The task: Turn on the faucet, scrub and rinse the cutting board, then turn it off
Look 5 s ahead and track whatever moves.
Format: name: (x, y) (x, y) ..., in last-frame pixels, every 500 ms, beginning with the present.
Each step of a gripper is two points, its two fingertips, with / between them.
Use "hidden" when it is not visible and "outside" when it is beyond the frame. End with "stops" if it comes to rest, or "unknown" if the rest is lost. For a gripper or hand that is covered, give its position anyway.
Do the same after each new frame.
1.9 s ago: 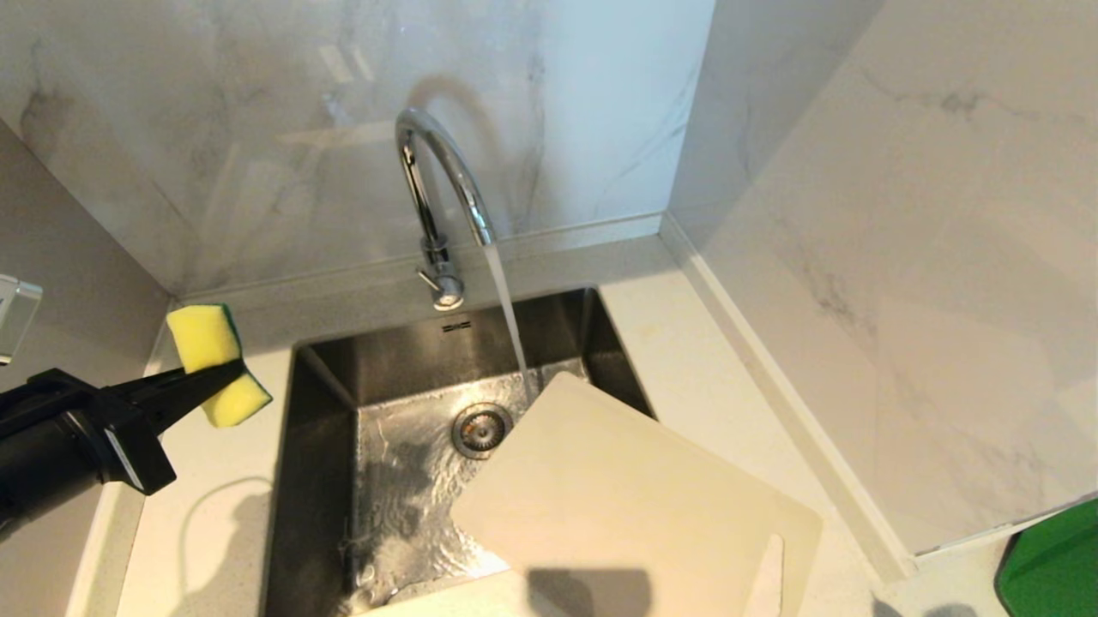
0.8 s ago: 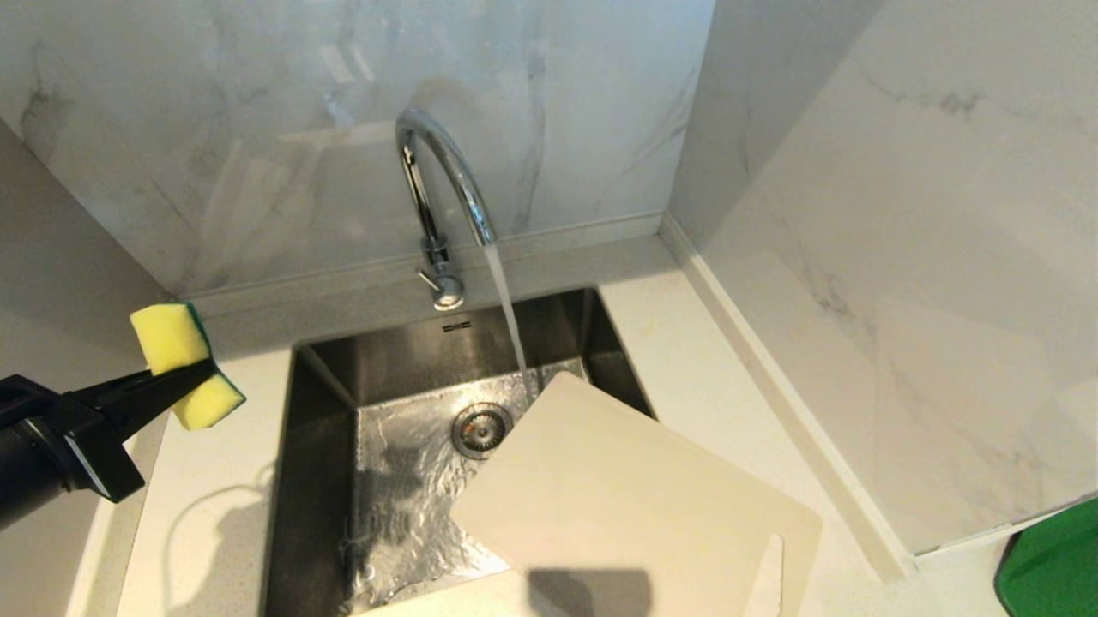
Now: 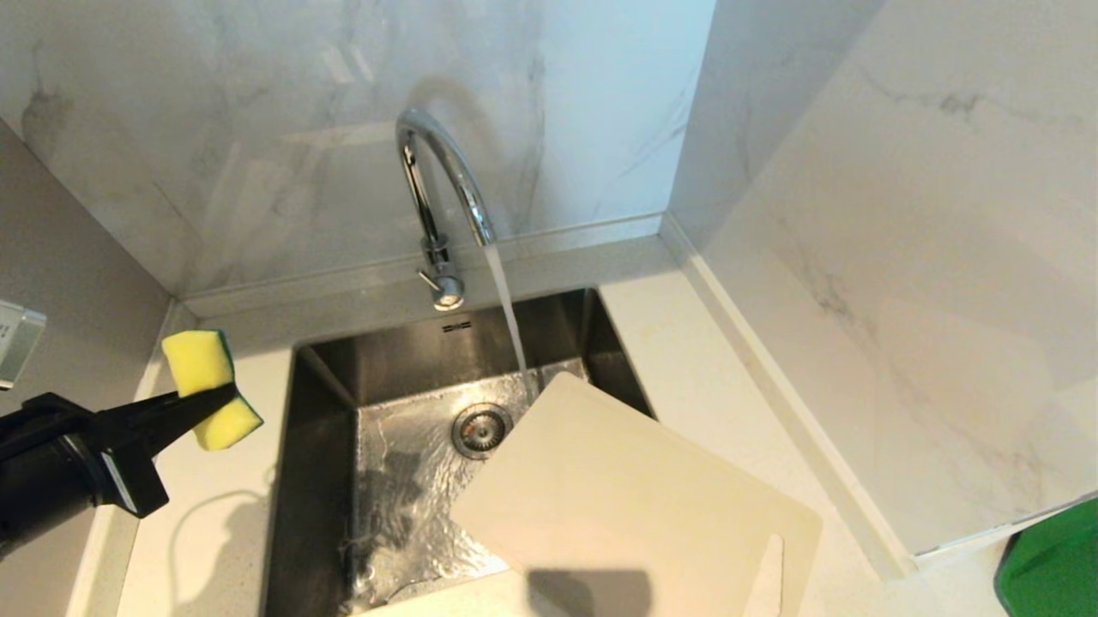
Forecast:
yellow and green sponge: (211, 391) (264, 436) (244, 447) (202, 458) (191, 464) stops
robot's left gripper: (238, 395)/(240, 396) (283, 451)/(285, 452) (266, 453)/(269, 454) (213, 467)/(215, 467) (192, 472)/(205, 471) (172, 473)/(231, 466) (157, 458)/(234, 460) (194, 437)/(234, 444) (287, 381)/(289, 381) (377, 317)/(378, 318) (413, 312)/(414, 313)

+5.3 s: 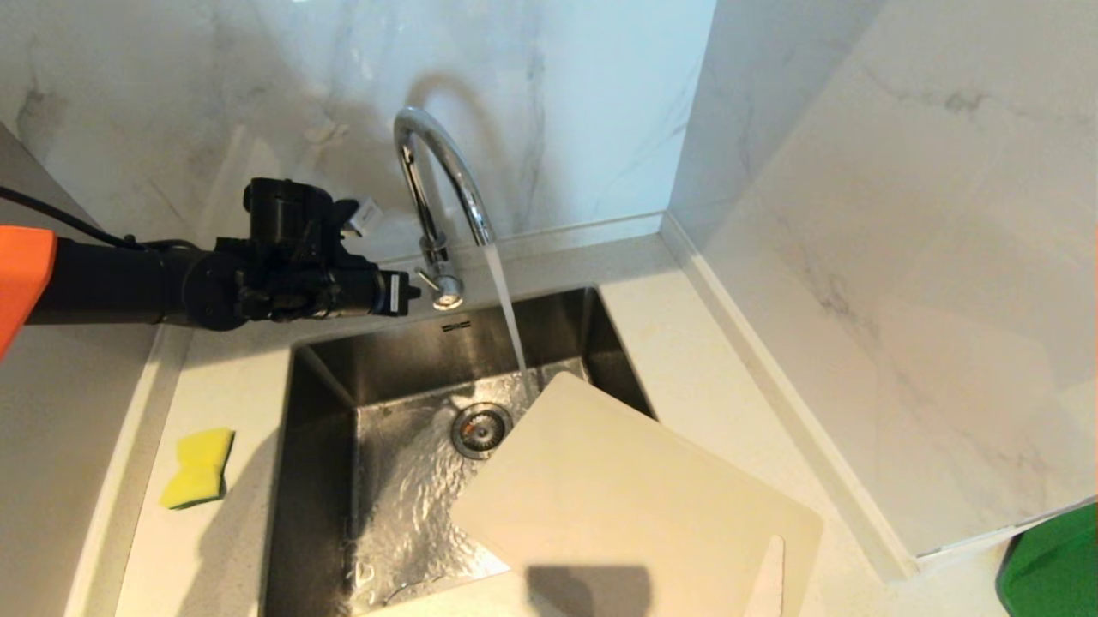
robot's left gripper: (420, 294)/(421, 294) (425, 283)/(426, 283) (426, 272)/(427, 272) (423, 262)/(424, 262) (407, 274)/(408, 274) (315, 359)/(316, 359) (202, 390)/(203, 390) (90, 497)/(92, 497) (72, 600)/(74, 601) outside outside

